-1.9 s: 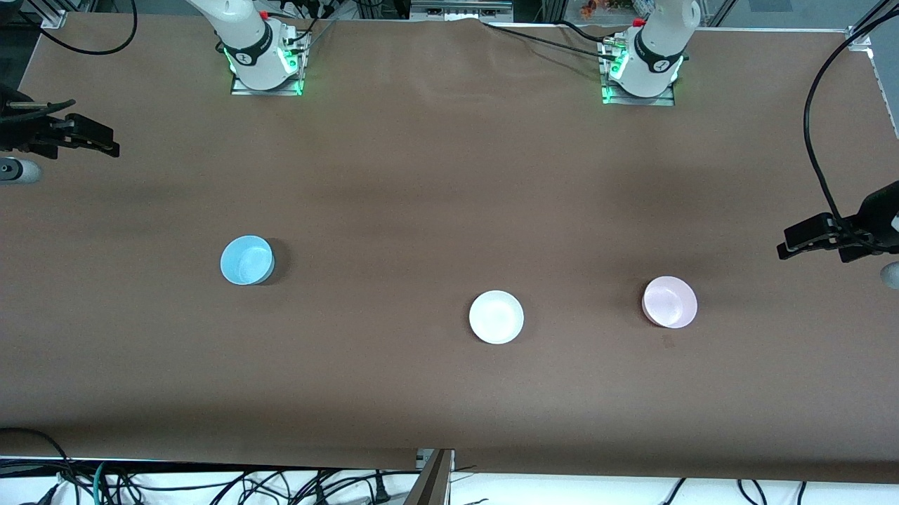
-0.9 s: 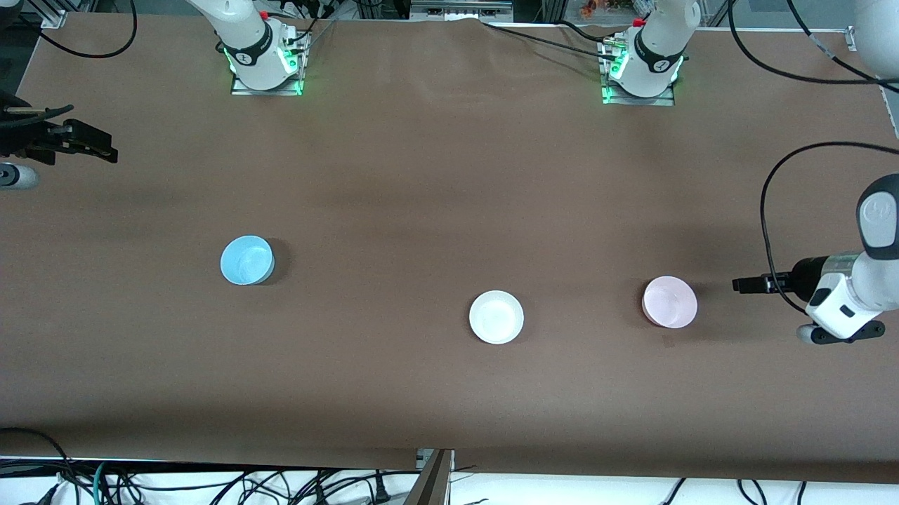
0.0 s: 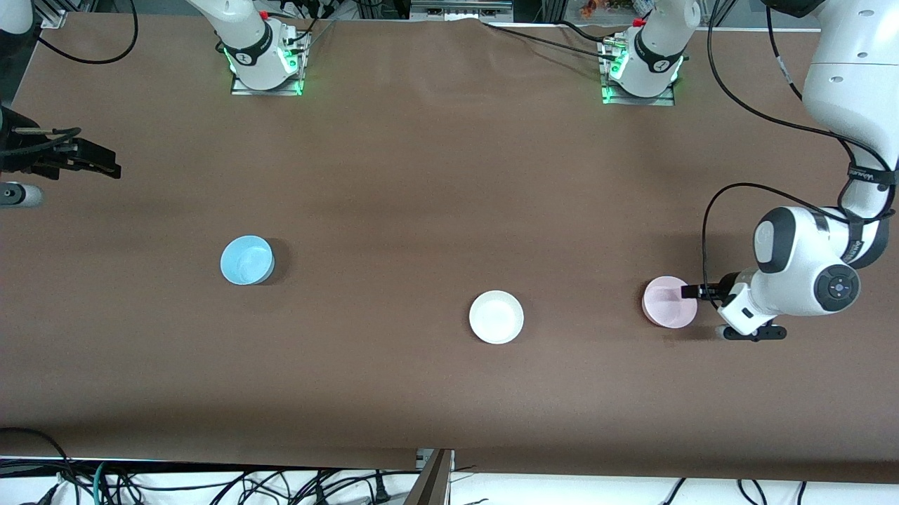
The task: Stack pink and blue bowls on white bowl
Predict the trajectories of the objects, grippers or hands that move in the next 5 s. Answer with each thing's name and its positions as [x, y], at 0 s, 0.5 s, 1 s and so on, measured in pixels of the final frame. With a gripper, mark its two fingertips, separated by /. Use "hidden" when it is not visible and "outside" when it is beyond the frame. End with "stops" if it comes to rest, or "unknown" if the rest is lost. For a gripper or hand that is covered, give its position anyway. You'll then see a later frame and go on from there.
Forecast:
pink bowl: [670, 302] [671, 299] [665, 292] [642, 308] [583, 307] [546, 306] [519, 308] [497, 311] stops
blue bowl: [247, 261] [247, 261] [247, 261] [247, 261] [247, 261] [247, 261] [247, 261] [247, 261] [247, 264] [247, 267] [265, 272]
robot's left gripper: [684, 293]/[721, 293] [685, 287]/[710, 286] [688, 291]/[689, 291] [673, 307]/[674, 307] [604, 296]/[605, 296] [533, 285]/[534, 284] [519, 292]/[520, 291] [514, 295]/[515, 295] stops
robot's right gripper: [60, 174]/[116, 173] [72, 196]/[126, 195] [110, 243]/[159, 242] [157, 274]/[199, 272] [185, 280]/[221, 281] [196, 279]/[230, 279] [199, 273]/[232, 272] [204, 268]/[231, 268] [214, 267]/[227, 267] [224, 267]/[224, 267] [228, 273]/[229, 273]

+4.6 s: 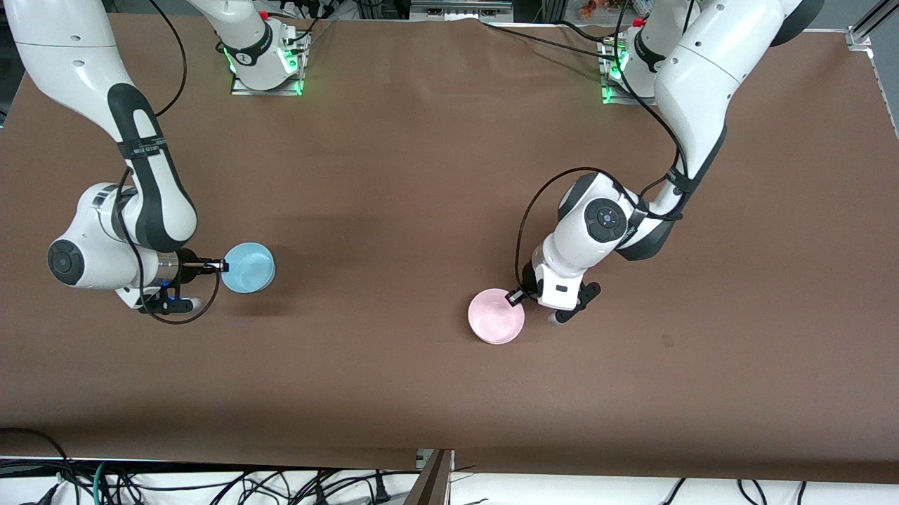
blue bowl: [247, 268] [271, 273] [296, 276] [334, 275] [389, 280] [434, 290] [460, 298] [486, 306] stops
robot's left gripper: [512, 300]/[513, 300] [512, 301]/[513, 301] [510, 302]/[513, 299] [503, 314]/[525, 297] [531, 309]/[559, 287] [606, 281]/[640, 263] [731, 251]/[772, 242] [773, 233]/[815, 228] [766, 230]/[809, 226] [764, 226]/[808, 222] [760, 225]/[805, 221]
robot's right gripper: [224, 268]/[225, 268] [233, 274]/[233, 274] [270, 275]/[271, 275] [311, 271]/[312, 271] [365, 270]/[366, 270] [430, 285]/[430, 286] [465, 291]/[465, 291] [468, 298]/[469, 298] stops

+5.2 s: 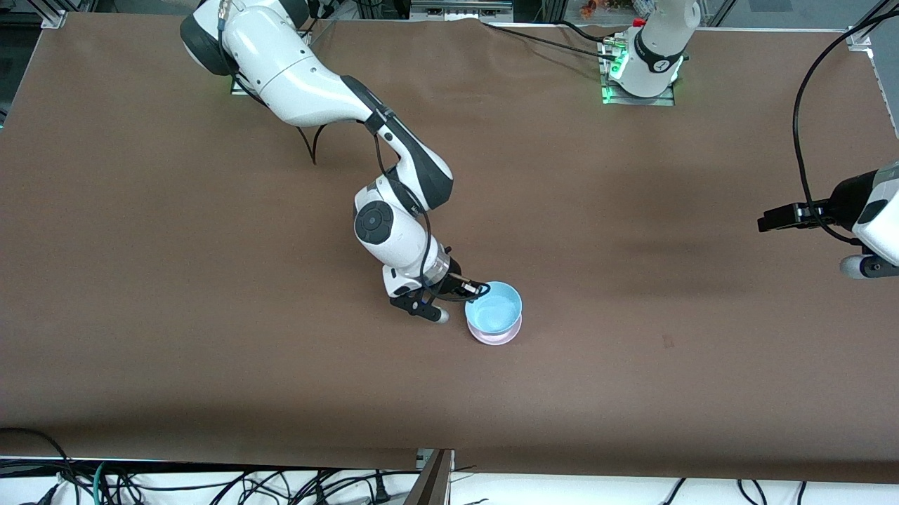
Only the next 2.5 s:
robot's right gripper: [471, 300]/[471, 300] [467, 297]/[478, 301] [427, 292]/[461, 303] [290, 283]/[332, 278] [173, 251]/[223, 245] [99, 192]/[156, 190]

